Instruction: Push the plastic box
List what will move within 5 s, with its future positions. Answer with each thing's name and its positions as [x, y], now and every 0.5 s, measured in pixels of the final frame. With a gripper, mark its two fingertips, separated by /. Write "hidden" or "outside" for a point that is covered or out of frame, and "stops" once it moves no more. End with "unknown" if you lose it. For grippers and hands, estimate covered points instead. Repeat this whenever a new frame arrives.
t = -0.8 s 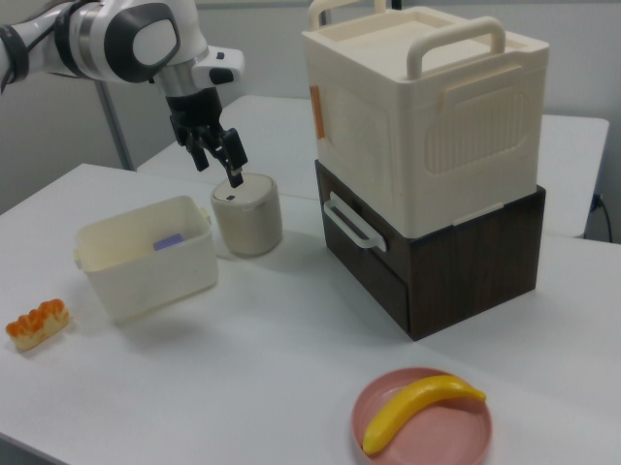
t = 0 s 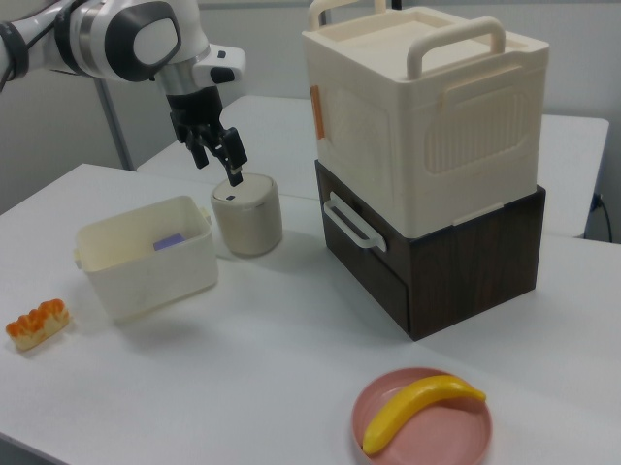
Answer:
cream plastic box: [147, 257] [147, 257] [147, 257] [147, 257] [147, 256] [146, 256] [146, 255] [145, 251] [144, 248] [142, 244] [142, 243]
gripper: [238, 183]/[207, 168] [236, 184]/[195, 176] [224, 206]/[173, 208] [202, 219]/[149, 227] [192, 241]/[143, 253] [192, 257]/[145, 270] [191, 265]/[145, 279] [194, 265]/[150, 280] [189, 249]/[146, 266] [192, 248]/[150, 264] [192, 240]/[150, 257]

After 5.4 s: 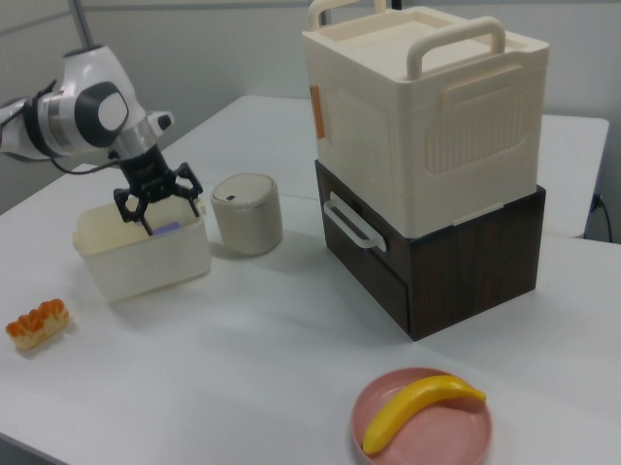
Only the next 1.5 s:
gripper: [198, 216]/[155, 234] [226, 193]/[179, 206] [226, 186]/[187, 179] [231, 195]/[198, 182]

